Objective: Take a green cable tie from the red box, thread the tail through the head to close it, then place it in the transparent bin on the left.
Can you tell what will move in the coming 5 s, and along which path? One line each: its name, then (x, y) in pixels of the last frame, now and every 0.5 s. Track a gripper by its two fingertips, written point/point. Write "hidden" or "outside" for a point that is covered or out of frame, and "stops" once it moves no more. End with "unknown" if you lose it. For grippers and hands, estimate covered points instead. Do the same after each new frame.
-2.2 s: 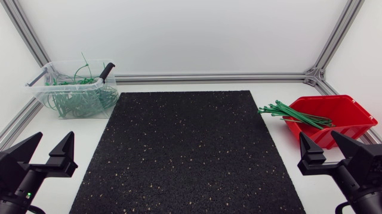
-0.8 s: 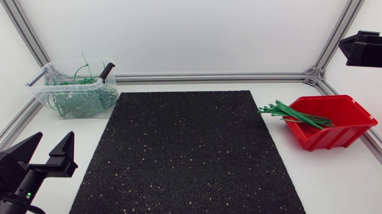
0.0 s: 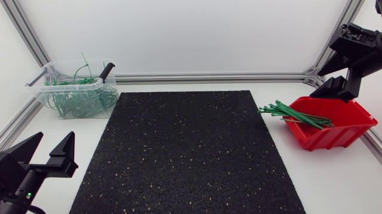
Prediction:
green cable tie: (306, 122) (306, 122) (306, 122) (306, 122) (306, 122) (307, 118) (317, 102) (327, 86) (309, 85) (283, 88) (260, 105)
robot's right gripper: (308, 99)/(317, 75) (303, 117)/(302, 95) (294, 129)/(292, 114) (284, 128)/(283, 118) (283, 125)/(283, 121) (284, 122)/(284, 121) (295, 98)/(295, 98) (316, 53)/(316, 53) (321, 35)/(321, 35) (287, 38)/(287, 38) (250, 65)/(250, 65)

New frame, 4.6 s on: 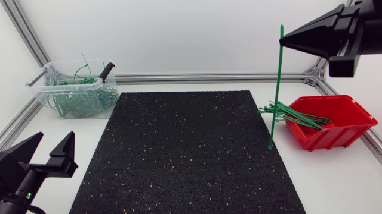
green cable tie: (278, 88) (256, 109) (235, 130) (226, 116) (215, 126) (200, 141) (192, 151) stops
robot's right gripper: (277, 43)/(277, 43) (246, 70)/(246, 70) (234, 78)/(234, 78) (221, 76)/(221, 76) (195, 101)/(195, 101) (171, 132)/(171, 132) (155, 147)/(155, 146) (149, 157)/(154, 147) (162, 147)/(171, 129) (210, 136)/(215, 118) (228, 147)/(229, 129)

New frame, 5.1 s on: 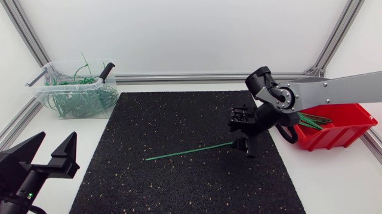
green cable tie: (191, 151) (191, 151) (191, 151) (192, 150) (195, 144) (194, 141) (182, 143) (170, 146) (161, 148) (157, 150) (153, 153)
robot's left gripper: (46, 133)/(79, 133) (49, 134)/(82, 134) (50, 134)/(83, 135) (49, 133)/(82, 134) (55, 137)/(86, 138) (63, 132)/(93, 138) (95, 116)/(120, 134) (141, 118)/(159, 146) (164, 122)/(178, 151) (173, 127)/(184, 154) (177, 132)/(184, 149)
robot's right gripper: (230, 150)/(230, 132) (229, 147)/(229, 136) (228, 149)/(227, 141) (228, 147)/(228, 146) (231, 142)/(231, 142) (236, 137)/(236, 137) (228, 135)/(228, 135) (216, 139)/(216, 139) (210, 138)/(210, 138) (205, 138)/(205, 138) (202, 141)/(202, 141)

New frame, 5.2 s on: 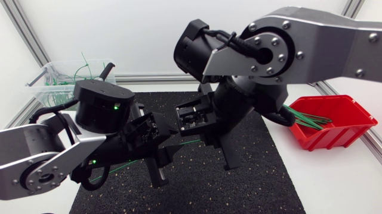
green cable tie: (152, 154) (150, 149) (147, 149) (149, 135) (162, 112) (171, 104) (172, 103) (175, 108) (179, 116) (181, 126) (181, 138)
robot's left gripper: (178, 134)/(183, 148) (181, 139)/(182, 143) (179, 138)/(179, 138) (180, 116)/(180, 116) (187, 78)/(187, 78) (196, 77)/(196, 77) (194, 71)/(194, 71) (195, 73)/(195, 73) (189, 76)/(189, 76) (172, 83)/(176, 84) (184, 95)/(189, 99)
robot's right gripper: (202, 142)/(202, 142) (199, 140)/(199, 140) (198, 135)/(196, 127) (220, 93)/(222, 74) (208, 111)/(207, 95) (184, 125)/(180, 114) (177, 106)/(175, 100) (172, 93)/(171, 91) (173, 99)/(173, 99) (180, 122)/(180, 122) (176, 139)/(176, 139)

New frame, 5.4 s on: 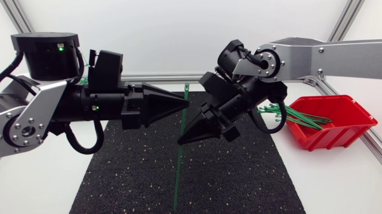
green cable tie: (180, 149) (180, 152) (180, 154) (180, 156) (180, 156) (167, 130) (153, 127) (149, 137) (146, 141) (139, 149) (139, 151)
robot's left gripper: (185, 101)/(190, 106) (186, 103)/(190, 109) (187, 106)/(190, 108) (187, 105)/(188, 107) (188, 106)/(188, 106) (173, 88)/(173, 88) (158, 84)/(158, 84) (153, 85)/(153, 85) (150, 90)/(150, 90) (149, 98)/(149, 98) (151, 101)/(151, 101)
robot's right gripper: (176, 144)/(176, 144) (176, 150)/(176, 150) (175, 151)/(175, 151) (176, 153)/(176, 153) (176, 153)/(176, 153) (196, 146)/(195, 135) (200, 142)/(203, 115) (185, 130)/(186, 99) (169, 144)/(160, 118) (155, 154)/(141, 135) (152, 168)/(133, 160)

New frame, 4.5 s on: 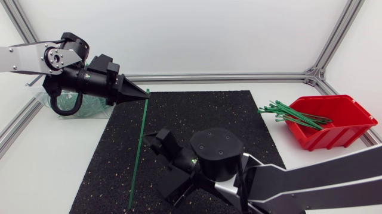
green cable tie: (139, 149) (139, 151) (142, 151) (143, 151) (144, 151) (144, 151) (144, 151) (145, 152) (148, 155) (170, 137) (186, 141)
robot's left gripper: (149, 98)/(149, 98) (151, 101)/(151, 101) (157, 103)/(157, 103) (157, 103)/(157, 103) (157, 103)/(157, 103) (159, 103)/(159, 103) (159, 103)/(159, 103) (159, 104)/(159, 104) (158, 104)/(158, 104) (172, 107)/(172, 107) (169, 96)/(169, 96)
robot's right gripper: (155, 154)/(141, 135) (152, 168)/(133, 160) (143, 177)/(124, 172) (137, 179)/(129, 177) (136, 184)/(132, 183) (139, 184)/(134, 184) (137, 186)/(131, 185) (134, 188)/(131, 188) (127, 184)/(126, 183) (146, 146)/(146, 146) (176, 165)/(176, 165)

